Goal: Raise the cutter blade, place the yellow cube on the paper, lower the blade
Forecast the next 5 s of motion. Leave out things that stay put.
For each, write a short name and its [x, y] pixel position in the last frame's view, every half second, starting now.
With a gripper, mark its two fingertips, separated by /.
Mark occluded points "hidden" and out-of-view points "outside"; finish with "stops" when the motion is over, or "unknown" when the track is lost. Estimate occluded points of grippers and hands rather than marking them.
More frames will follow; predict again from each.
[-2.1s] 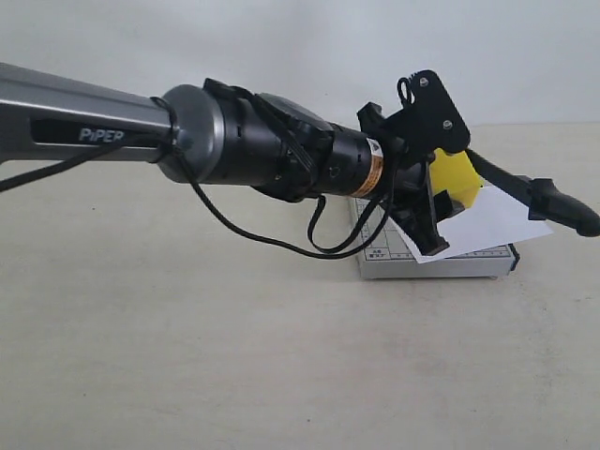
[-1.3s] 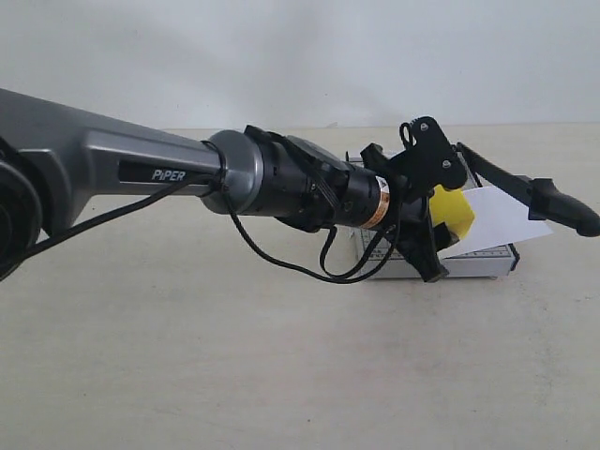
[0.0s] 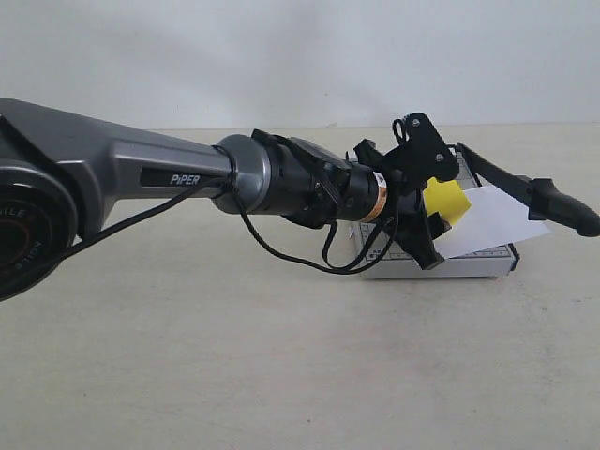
robot's left gripper: [418, 189]/[445, 230] [421, 187]/[450, 229] [422, 182]/[455, 224] [421, 169]/[467, 219] [431, 117]/[485, 167] [379, 90]/[435, 143] outside/[116, 6] outside outside outside outside

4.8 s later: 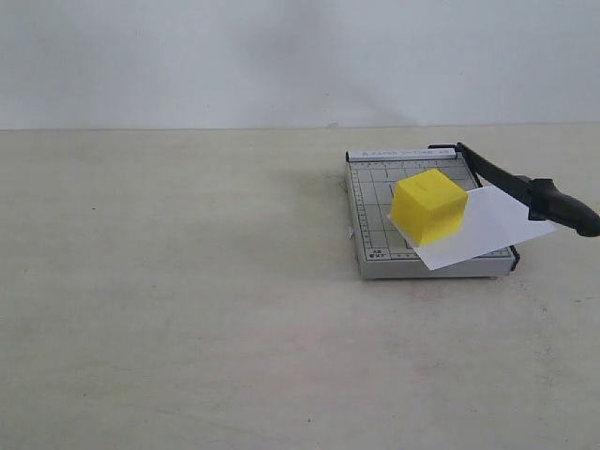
black cutter blade with handle: [531, 191] [531, 191] [531, 191] [531, 191] [531, 191] [531, 191] [531, 191] [531, 191] [531, 191] [529, 200] [528, 212]
robot's right gripper: outside outside outside outside [553, 170]/outside [579, 146]/outside [540, 195]/outside [523, 207]/[589, 203] [549, 212]/[570, 210] [546, 225]/[568, 223] [543, 254]/[564, 253]

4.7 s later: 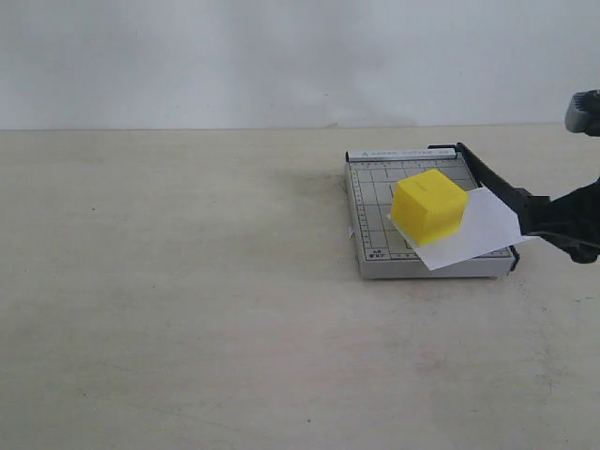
white paper sheet: [469, 227] [468, 227] [468, 227] [468, 227] [465, 227] [461, 228] stops
black cutter blade with handle: [529, 205] [527, 216] [525, 223] [524, 226] [523, 229] [521, 233] stops
robot's right gripper: [545, 238]/[566, 237] [541, 263]/[562, 262] [541, 273]/[561, 272] [540, 275]/[561, 275] [533, 306]/[553, 306] [532, 306]/[552, 306] [529, 241]/[594, 245] outside outside outside outside

